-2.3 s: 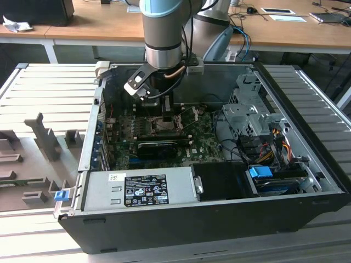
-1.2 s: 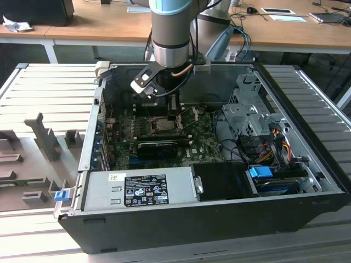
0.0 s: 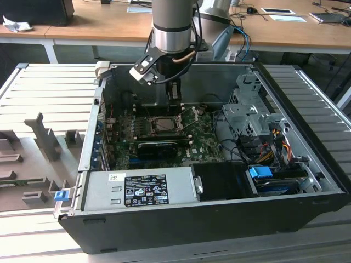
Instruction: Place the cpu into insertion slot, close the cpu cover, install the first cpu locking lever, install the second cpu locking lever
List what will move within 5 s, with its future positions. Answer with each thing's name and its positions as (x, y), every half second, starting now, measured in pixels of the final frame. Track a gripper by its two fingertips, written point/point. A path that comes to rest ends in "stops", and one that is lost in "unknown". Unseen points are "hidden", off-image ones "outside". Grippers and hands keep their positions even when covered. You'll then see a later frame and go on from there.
gripper: (174, 115)/(174, 115) (176, 115)/(176, 115) (177, 114)/(177, 114) (178, 112)/(178, 112) (181, 112)/(181, 112) (184, 112)/(184, 112) (186, 112)/(186, 112) (188, 112)/(188, 111) (188, 110)/(188, 110) (190, 109)/(190, 109) (193, 109)/(193, 109)

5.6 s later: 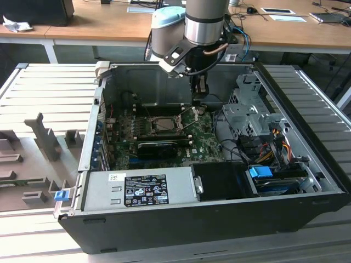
gripper: (197, 109)/(197, 109) (199, 109)/(199, 109) (201, 109)/(201, 109) (203, 109)/(203, 109) (206, 109)/(206, 109) (207, 111)/(207, 110) (206, 112)/(206, 112) (206, 113)/(206, 113) (206, 114)/(206, 114) (206, 116)/(206, 116) (206, 117)/(206, 117)

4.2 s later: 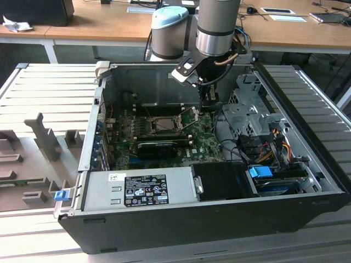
gripper: (206, 115)/(206, 115) (206, 117)/(206, 116) (206, 117)/(206, 117) (202, 118)/(202, 117) (200, 118)/(200, 117) (199, 118)/(199, 118) (198, 118)/(198, 118) stops

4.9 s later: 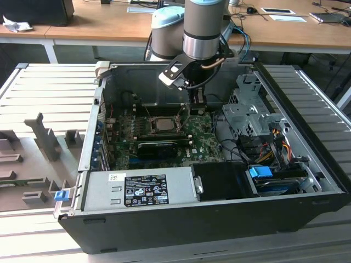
metal CPU socket cover: (183, 116) (182, 116) (182, 116) (182, 116) (181, 116) (181, 116) (179, 116) (177, 117) (174, 119) (170, 121) (167, 123)
gripper: (196, 118)/(196, 118) (195, 118)/(195, 118) (194, 118)/(194, 118) (193, 118)/(193, 118) (192, 118)/(192, 118) (191, 118)/(191, 118) (189, 118)/(188, 118) (184, 119)/(184, 119) (179, 122)/(179, 121) (171, 124)/(171, 124) (167, 124)/(167, 124)

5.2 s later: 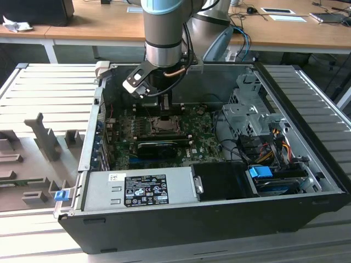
gripper: (166, 124)/(166, 124) (164, 124)/(164, 124) (164, 124)/(164, 124) (164, 124)/(164, 124) (164, 124)/(164, 124) (164, 123)/(164, 123) (164, 121)/(164, 121) (164, 120)/(164, 120) (164, 119)/(164, 118) (164, 116)/(164, 116) (164, 114)/(164, 114)

